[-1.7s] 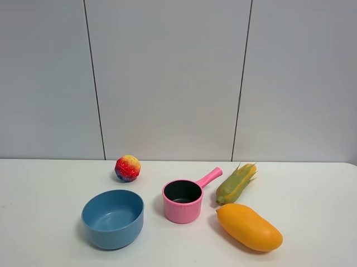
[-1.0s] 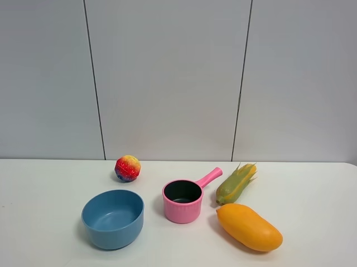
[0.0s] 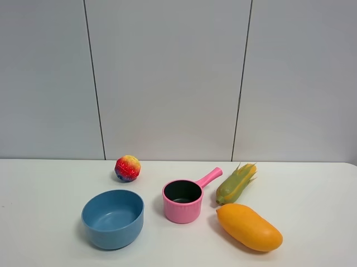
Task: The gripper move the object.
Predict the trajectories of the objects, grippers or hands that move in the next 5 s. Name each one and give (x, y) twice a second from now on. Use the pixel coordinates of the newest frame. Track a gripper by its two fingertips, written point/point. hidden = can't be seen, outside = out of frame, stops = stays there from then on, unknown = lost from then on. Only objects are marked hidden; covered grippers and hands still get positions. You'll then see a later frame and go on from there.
corn cob with green husk: (236, 184) (236, 184) (236, 184) (236, 184) (236, 184) (236, 184) (236, 184) (238, 184) (239, 171) (202, 134) (154, 94)
black robot gripper: outside outside outside (252, 113)/(302, 122) (239, 131)/(283, 145) (224, 158)/(259, 178) (220, 175)/(251, 194) (225, 184)/(249, 196) (228, 172)/(248, 178) (198, 137)/(208, 144) (159, 99)/(156, 109)

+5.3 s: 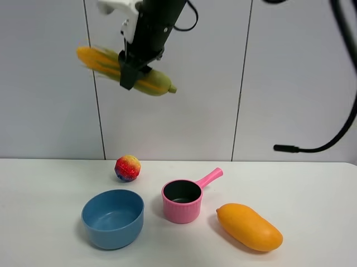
corn cob with green husk: (127, 71) (109, 139) (108, 166) (113, 176) (115, 179) (116, 182) (116, 185) stops
black robot gripper: (137, 78)/(127, 90) (122, 145)/(113, 155) (120, 171)/(113, 183) (123, 181)/(117, 193) (124, 182)/(117, 195) (125, 170)/(117, 183) (127, 144)/(117, 153) (168, 31)/(163, 40) outside outside outside

